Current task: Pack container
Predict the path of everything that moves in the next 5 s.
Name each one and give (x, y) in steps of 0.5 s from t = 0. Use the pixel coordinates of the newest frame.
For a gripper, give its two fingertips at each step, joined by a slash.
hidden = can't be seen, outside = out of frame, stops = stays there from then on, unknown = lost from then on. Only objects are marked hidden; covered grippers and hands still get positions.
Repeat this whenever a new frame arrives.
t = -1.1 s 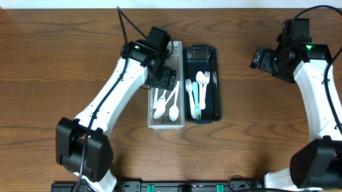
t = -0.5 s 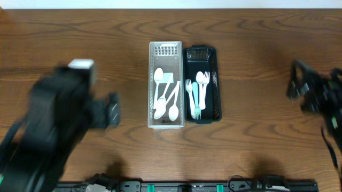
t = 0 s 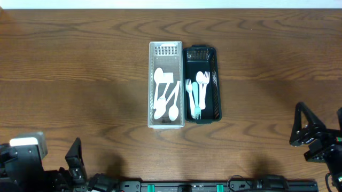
robot's left gripper: (33, 142)/(78, 139) (32, 144)/(77, 141) (32, 144)/(77, 141) (32, 144)/(77, 141) (32, 144)/(77, 141) (32, 144)/(77, 141) (32, 144)/(77, 142) (32, 144)/(77, 141) (33, 144)/(78, 141) (36, 128)/(73, 114) (67, 119)/(95, 107)
robot's right gripper: (299, 100)/(338, 106) (295, 104)/(332, 111) (309, 101)/outside (313, 97)/outside (282, 110)/(303, 125) (267, 115)/(283, 131) stops

